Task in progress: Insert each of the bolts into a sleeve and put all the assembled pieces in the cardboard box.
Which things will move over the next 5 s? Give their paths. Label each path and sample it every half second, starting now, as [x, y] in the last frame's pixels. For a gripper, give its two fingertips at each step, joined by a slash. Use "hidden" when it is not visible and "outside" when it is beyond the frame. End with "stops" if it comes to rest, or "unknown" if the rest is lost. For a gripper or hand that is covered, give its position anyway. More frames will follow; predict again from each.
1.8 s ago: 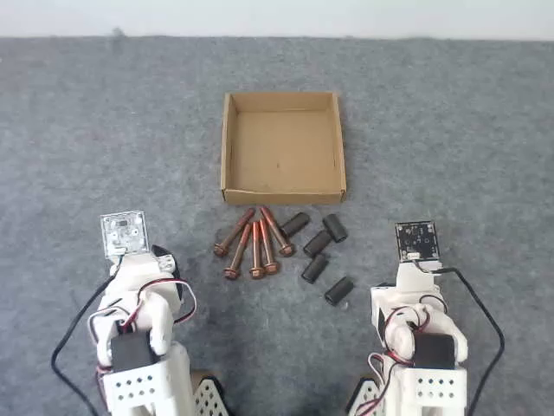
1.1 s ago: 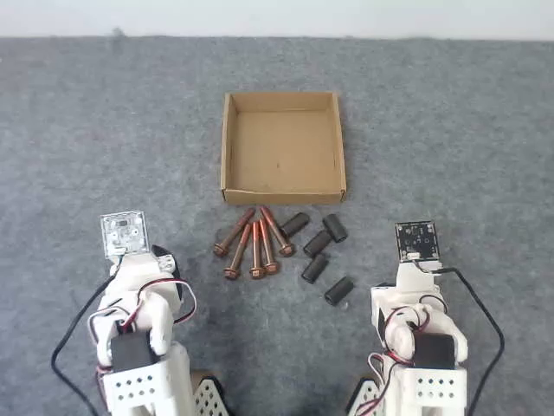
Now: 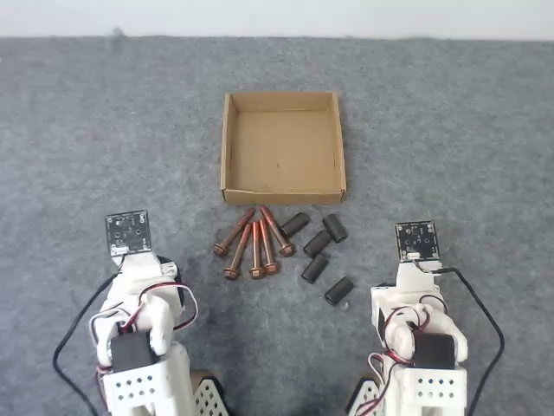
left gripper: [154, 260]/[159, 258] [142, 256]/[147, 254] [134, 256]/[139, 253] stops
right gripper: [387, 284]/[393, 284] [389, 263]/[395, 263] [379, 252]/[385, 252] [358, 252]/[365, 249] [347, 240]/[359, 236] [335, 227]/[354, 221] [331, 224]/[350, 216] [327, 234]/[345, 223] [326, 236]/[345, 224] [321, 237]/[338, 225] [326, 235]/[341, 224]

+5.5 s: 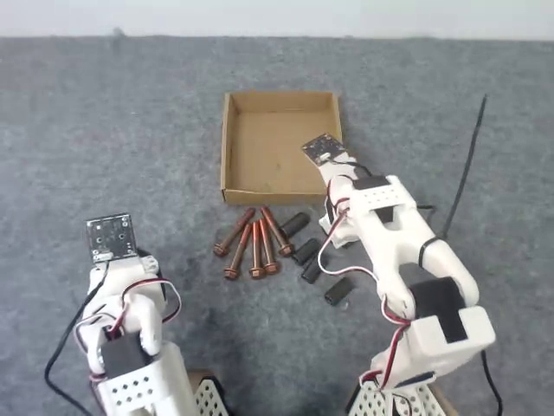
copper bolt: [233, 233] [233, 233] [233, 233] [233, 233] [233, 233] [235, 231] [237, 235] [212, 228] [178, 216] stops
left gripper: [134, 252]/[139, 250] [128, 231]/[137, 230] [166, 222]/[181, 225] [216, 229]/[236, 236] [216, 230]/[235, 237] [220, 234]/[232, 243] [219, 239]/[226, 248] [191, 228]/[195, 238] [156, 207]/[158, 218] [151, 187]/[158, 198] [135, 185]/[151, 190]
right gripper: [331, 232]/[345, 224] [335, 230]/[349, 222] [344, 227]/[358, 220] [354, 224]/[369, 218] stops

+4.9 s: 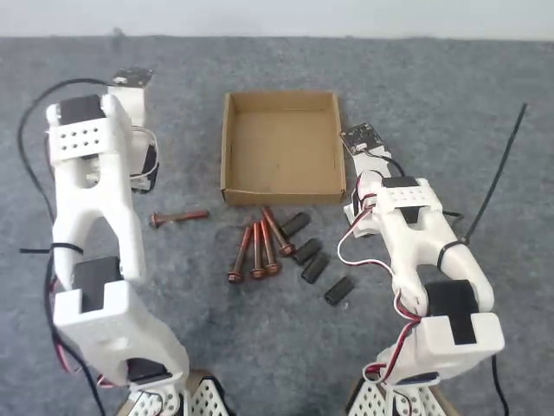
copper bolt: [177, 218] [179, 218] [182, 215] [185, 205] [189, 195] [193, 191] [197, 186] [195, 186] [192, 187] [189, 187] [187, 187]
left gripper: [132, 180]/[147, 185] [148, 205]/[164, 207] [162, 222]/[178, 220] [165, 206]/[181, 200] [169, 191]/[185, 183] [177, 185]/[193, 177] [184, 180]/[201, 171] [183, 179]/[199, 170] [180, 179]/[195, 171] [177, 178]/[193, 169] [174, 177]/[190, 168]

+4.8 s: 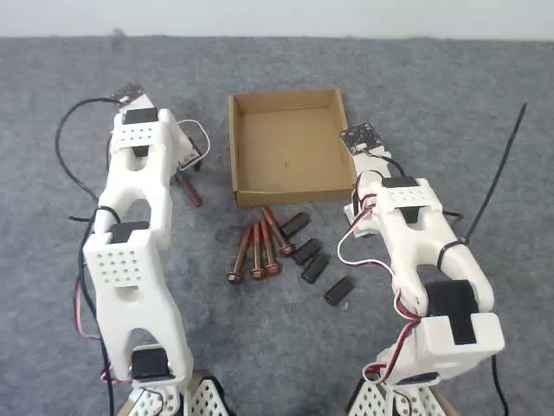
copper bolt: [188, 186] [186, 188] [184, 189] [186, 198] [188, 201] [190, 205] [190, 205] [190, 204] [190, 203] [190, 200] [189, 189]
black sleeve: hidden hidden hidden hidden hidden hidden [401, 123] [400, 138] [374, 171] [337, 199] [330, 206]
left gripper: [175, 177]/[194, 166] [173, 179]/[185, 171] [175, 179]/[185, 174] [180, 184]/[190, 183] [183, 187]/[193, 187] [186, 192]/[197, 192] [186, 191]/[197, 192] [186, 190]/[197, 191] [186, 189]/[197, 190] [186, 186]/[196, 187] [185, 175]/[195, 176]
right gripper: [354, 223]/[369, 216] [354, 223]/[369, 216] [354, 223]/[369, 216] [350, 224]/[364, 217] [368, 213]/[383, 208] [383, 176]/[398, 172] [393, 124]/[409, 121] [391, 137]/[408, 136] [366, 170]/[383, 168] [329, 198]/[347, 195] [321, 205]/[338, 202]

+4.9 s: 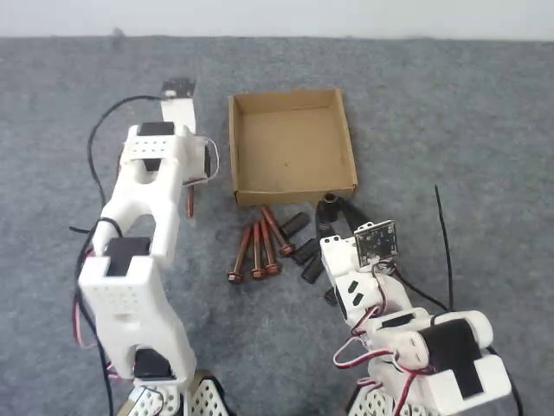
copper bolt: [190, 194] [189, 169] hidden [276, 139] [303, 164] [314, 171] [317, 170] [319, 174] [322, 172] [319, 167] [316, 168]
left gripper: [185, 180]/[196, 181] [183, 154]/[194, 155] [241, 144]/[252, 145] [270, 133]/[282, 131] [297, 160]/[309, 160] [309, 166]/[321, 166] [311, 165]/[324, 166] [313, 169]/[326, 171] [316, 167]/[329, 168] [313, 161]/[326, 162] [310, 162]/[323, 163]

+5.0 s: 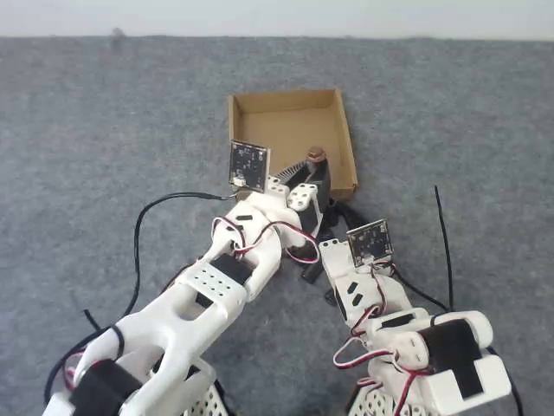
copper bolt: [316, 168] [315, 171] [320, 173] [321, 171] [323, 173] [324, 185] [323, 196] [323, 203] [336, 212] stops
left gripper: [310, 162]/[323, 163] [309, 165]/[322, 166] [314, 168]/[327, 170] [315, 165]/[328, 167] [317, 168]/[330, 170] [318, 180]/[330, 183] [317, 192]/[329, 194] [317, 198]/[329, 200] [315, 197]/[348, 212] [272, 196]/[298, 204] [229, 194]/[248, 196]

